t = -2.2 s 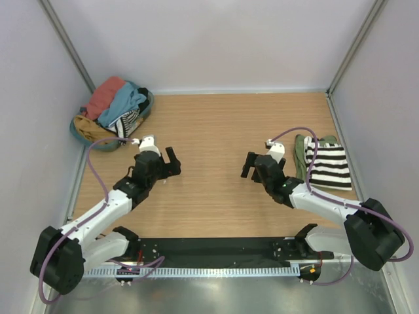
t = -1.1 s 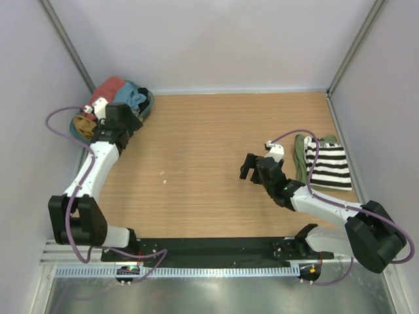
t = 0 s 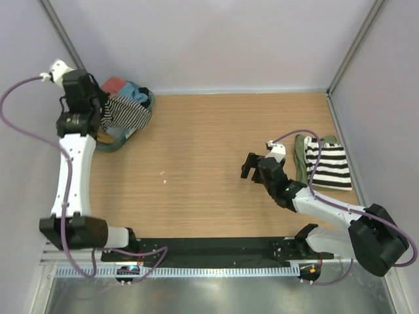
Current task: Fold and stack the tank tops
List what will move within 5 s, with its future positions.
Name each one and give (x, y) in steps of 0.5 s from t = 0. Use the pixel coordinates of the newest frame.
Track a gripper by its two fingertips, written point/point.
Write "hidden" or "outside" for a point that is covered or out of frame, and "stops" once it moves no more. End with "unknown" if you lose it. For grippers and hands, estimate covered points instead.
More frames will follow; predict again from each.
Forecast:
thin-striped black and white tank top: (124, 113) (150, 154) (180, 155) (188, 150) (189, 153) (185, 152) (181, 151) (180, 150) (182, 144) (191, 115) (209, 164)
robot's left gripper: (101, 91)/(101, 91) (146, 90)/(146, 90) (188, 96)/(188, 96) (189, 99)/(189, 99) (191, 104)/(191, 104) (187, 104)/(187, 104) (175, 98)/(175, 98) (173, 99)/(173, 99) (166, 89)/(166, 89) (157, 105)/(157, 105) (151, 179)/(169, 169)
robot's right gripper: (243, 167)/(263, 170) (243, 166)/(263, 169) (236, 171)/(250, 169) (212, 174)/(227, 169) (208, 174)/(223, 165) (204, 180)/(216, 167) (201, 185)/(213, 169) (205, 181)/(208, 175) (216, 156)/(216, 156) (256, 107)/(256, 107) (268, 168)/(287, 174)

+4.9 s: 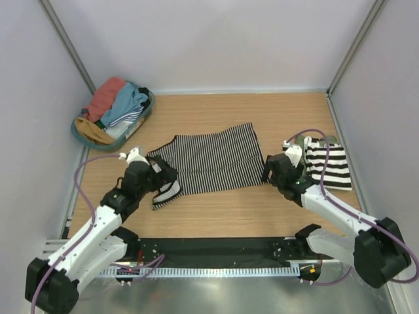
thin-striped black and white tank top: (209, 164) (209, 164) (209, 164) (209, 164) (211, 159) (214, 151) (216, 149) (216, 149) (219, 149) (225, 149) (228, 149)
robot's left gripper: (157, 179)/(174, 169) (150, 158)/(170, 147) (160, 147)/(176, 138) (170, 139)/(180, 133) (180, 132)/(180, 132) (173, 125)/(187, 118) (168, 130)/(184, 124) (160, 160)/(176, 155) (145, 170)/(158, 161) (158, 164)/(171, 156) (176, 150)/(176, 150)
robot's right gripper: (267, 174)/(287, 178) (254, 151)/(272, 155) (248, 130)/(264, 134) (247, 128)/(256, 130) (255, 126)/(256, 126) (262, 119)/(276, 124) (260, 140)/(272, 144) (262, 151)/(270, 154) (268, 151)/(268, 151) (280, 153)/(280, 153) (280, 153)/(280, 153)

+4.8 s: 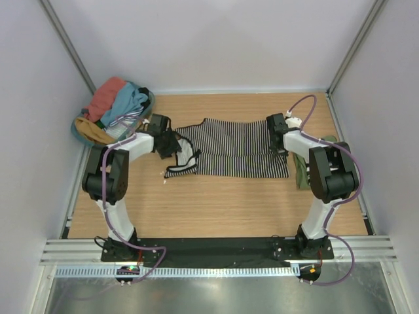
thin-striped black and white tank top: (229, 149) (227, 148) (225, 148) (224, 148) (219, 151) (219, 155) (222, 160) stops
robot's left gripper: (172, 155)/(180, 150) (155, 143)/(163, 139) (151, 146)/(167, 140) (149, 167)/(162, 163) (143, 167)/(143, 167) (135, 179)/(137, 177) (132, 174)/(147, 161) (176, 128)/(190, 121) (199, 126)/(211, 120) (201, 128)/(210, 124) (201, 131)/(206, 130)
robot's right gripper: (280, 153)/(280, 153) (279, 153)/(279, 153) (278, 153)/(278, 153) (278, 153)/(278, 153) (276, 156)/(276, 156) (277, 164)/(277, 164) (278, 162)/(289, 166) (279, 134)/(285, 138) (276, 134)/(284, 138) (278, 134)/(278, 134) (278, 134)/(278, 134)

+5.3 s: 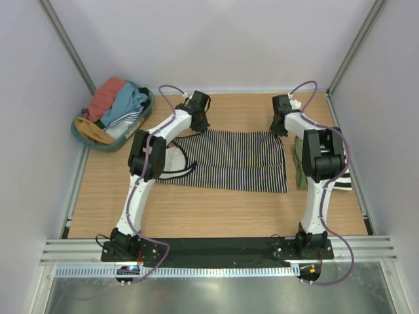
thin-striped black and white tank top: (223, 161) (222, 160) (221, 159) (221, 161) (222, 166) (224, 171) (225, 173) (224, 174) (223, 174) (221, 174) (218, 173)
robot's left gripper: (204, 130)/(204, 130) (200, 130)/(201, 130) (202, 125)/(202, 125) (198, 132)/(198, 132) (197, 143)/(198, 143) (194, 156)/(194, 156) (197, 166)/(197, 166) (184, 172)/(195, 170) (184, 160)/(198, 156) (164, 162)/(175, 157) (161, 153)/(163, 151)
robot's right gripper: (278, 134)/(278, 134) (277, 133)/(277, 133) (279, 134)/(279, 134) (282, 139)/(282, 139) (285, 147)/(285, 147) (285, 158)/(285, 158) (287, 169)/(288, 169) (290, 168)/(297, 174) (282, 164)/(292, 170) (279, 166)/(288, 171) (282, 171)/(282, 172)

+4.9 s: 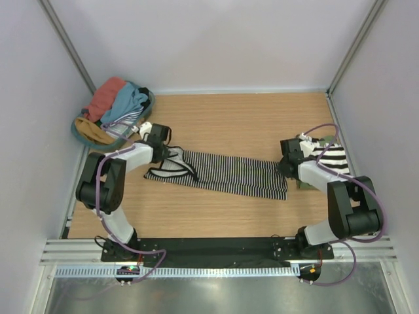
thin-striped black and white tank top: (220, 173) (211, 171) (201, 168) (200, 164) (200, 164) (200, 164) (200, 164) (202, 167) (205, 169) stops
robot's left gripper: (160, 157)/(163, 155) (168, 128)/(168, 128) (187, 112)/(187, 112) (184, 111)/(196, 101) (172, 110)/(185, 98) (188, 105)/(201, 96) (195, 110)/(206, 103) (200, 104)/(200, 104) (191, 103)/(200, 93) (189, 112)/(199, 104) (178, 117)/(190, 110)
robot's right gripper: (282, 170)/(283, 171) (269, 180)/(270, 181) (230, 207)/(236, 208) (219, 191)/(233, 189) (226, 177)/(236, 176) (221, 182)/(229, 181) (224, 191)/(226, 191) (225, 197)/(225, 197) (226, 202)/(226, 202) (226, 198)/(233, 198) (217, 158)/(224, 158)

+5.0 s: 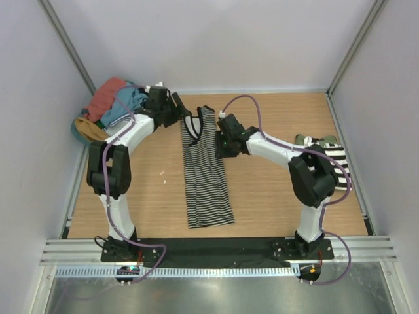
thin-striped black and white tank top: (206, 169) (206, 169) (206, 166) (206, 162) (207, 159) (207, 159) (207, 157) stops
robot's left gripper: (178, 121)/(189, 114) (179, 139)/(189, 134) (184, 135)/(187, 133) (189, 126)/(190, 125) (179, 139)/(190, 133) (174, 188)/(188, 183) (176, 191)/(189, 186) (185, 193)/(197, 188) (186, 205)/(196, 201) (183, 210)/(190, 207) (187, 209)/(187, 209)
robot's right gripper: (217, 156)/(223, 156) (216, 140)/(222, 140) (220, 140)/(220, 140) (225, 135)/(225, 135) (227, 137)/(236, 140) (226, 183)/(235, 184) (224, 179)/(225, 179) (222, 172)/(231, 172) (227, 198)/(236, 197) (225, 208)/(230, 207) (228, 209)/(228, 209)

